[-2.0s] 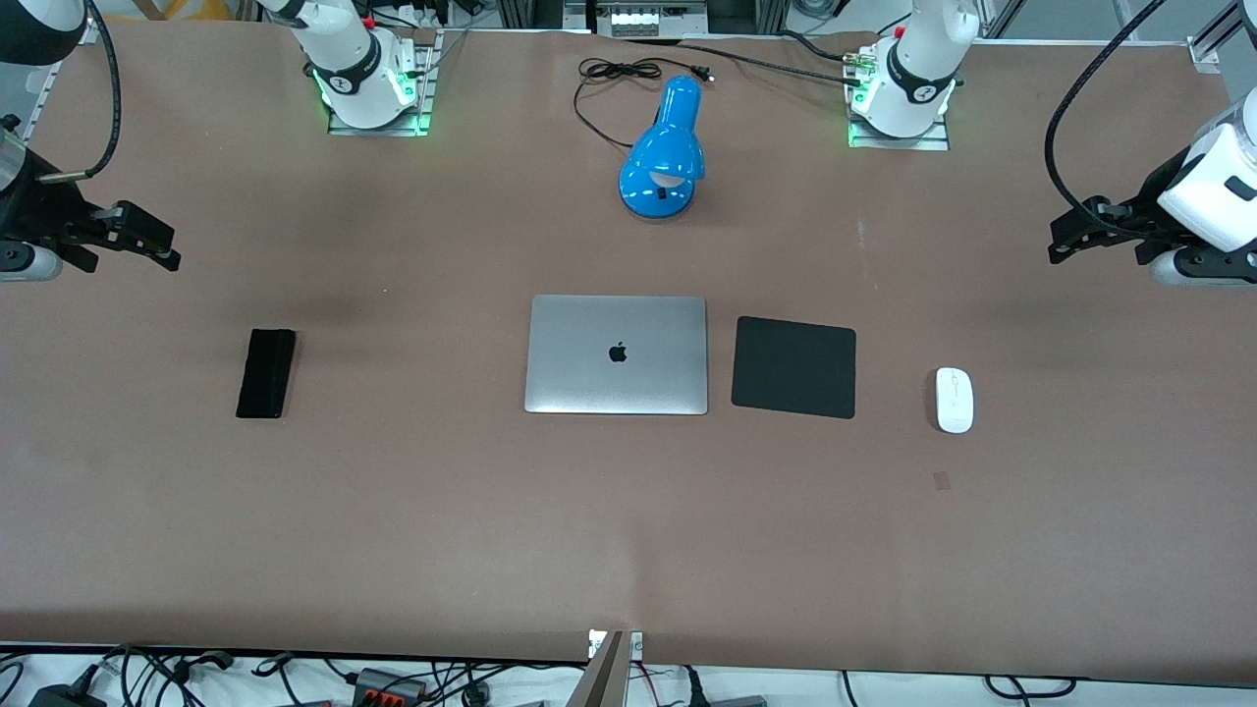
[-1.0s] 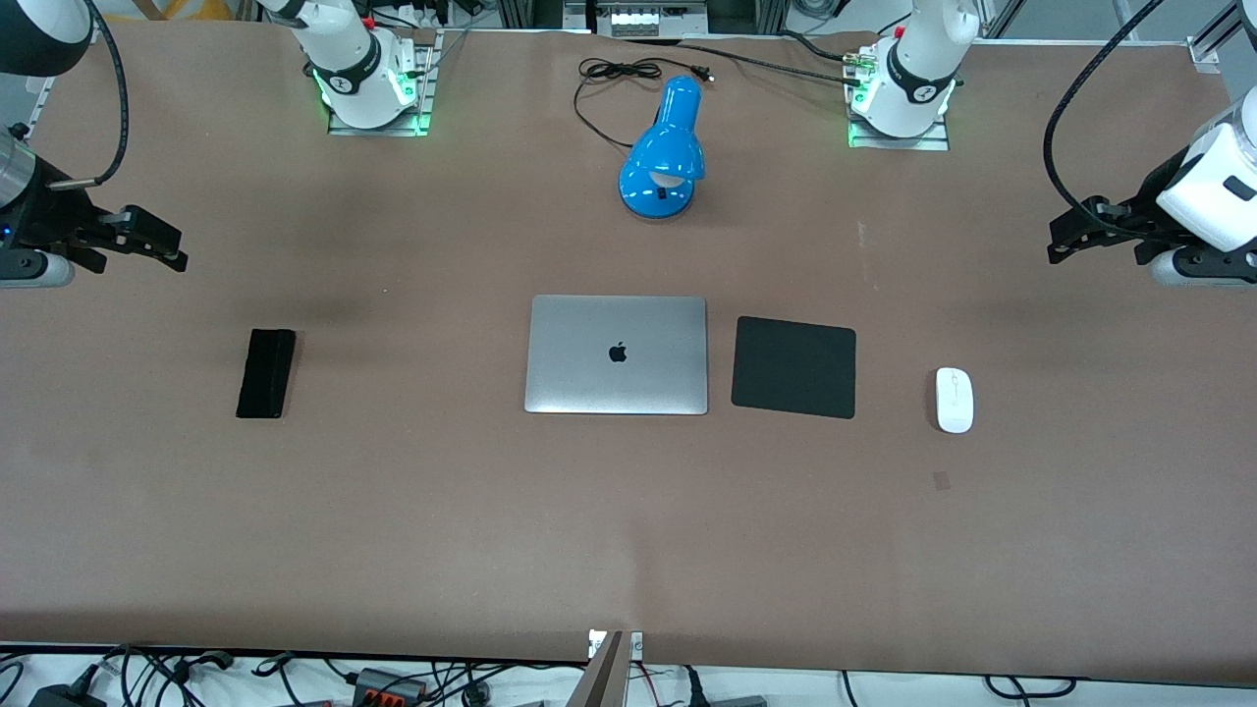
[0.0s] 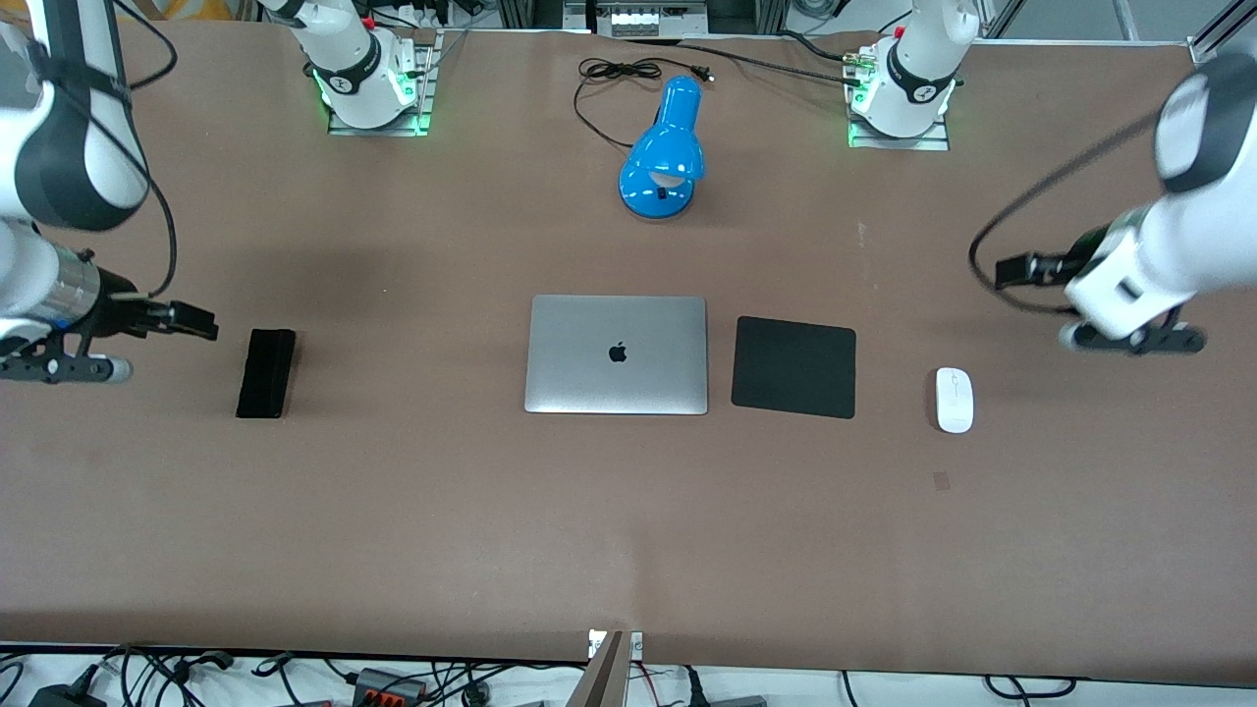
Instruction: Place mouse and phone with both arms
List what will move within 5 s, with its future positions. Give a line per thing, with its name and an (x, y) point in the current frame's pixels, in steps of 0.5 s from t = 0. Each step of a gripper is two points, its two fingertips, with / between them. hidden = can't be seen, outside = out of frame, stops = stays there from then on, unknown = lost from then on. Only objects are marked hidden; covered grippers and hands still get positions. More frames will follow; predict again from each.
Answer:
white computer mouse: (953, 399) (953, 399) (953, 399) (953, 399) (953, 399) (963, 400) (1008, 370) hidden hidden (801, 381) (801, 383)
robot's left gripper: (1000, 282)/(1070, 284) (957, 383)/(1018, 385) (935, 406)/(991, 409) (928, 399)/(980, 401) (932, 402)/(972, 404) (937, 405)/(971, 407) (993, 374)/(1032, 376) (925, 341)/(968, 345) (817, 353)/(856, 354) (783, 379)/(816, 380) (785, 381)/(817, 382)
robot's right gripper: (147, 331)/(211, 334) (184, 360)/(239, 365) (210, 378)/(261, 384) (225, 372)/(274, 377) (235, 371)/(283, 376) (233, 372)/(282, 377) (233, 372)/(281, 379) (237, 373)/(284, 380) (241, 371)/(288, 378) (245, 372)/(284, 377) (252, 370)/(292, 374)

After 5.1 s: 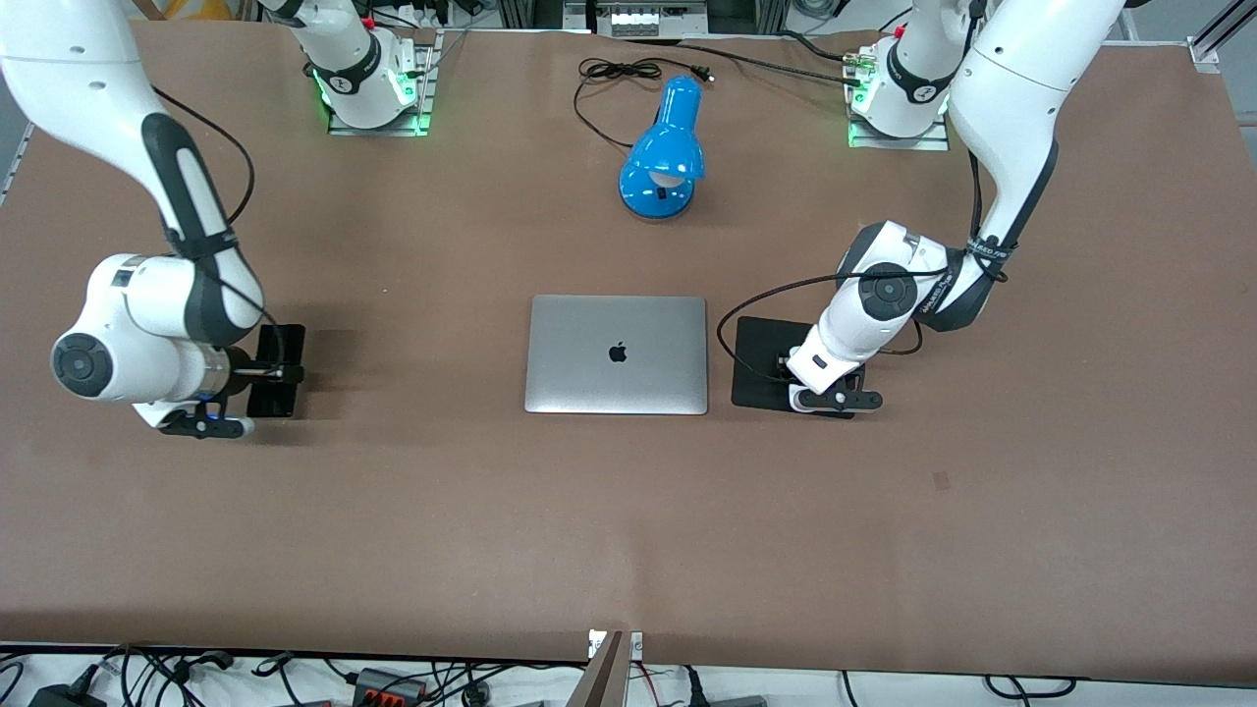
black phone: (275, 371) (388, 377) (427, 373) (467, 369) (487, 364) stops
robot's left gripper: (785, 381)/(817, 381) (792, 389)/(842, 390) (884, 384)/(955, 391) (999, 319)/(1068, 331) (1027, 280)/(1103, 288) (1051, 246)/(1128, 254) (1044, 252)/(1123, 261) stops
robot's right gripper: (256, 371)/(296, 374) (365, 379)/(407, 381) (425, 371)/(466, 372) (453, 370)/(493, 372) (466, 364)/(506, 365) (454, 372)/(506, 372) (345, 364)/(408, 369) (192, 374)/(262, 376) (69, 338)/(145, 337) (79, 302)/(156, 301) (89, 275)/(166, 272)

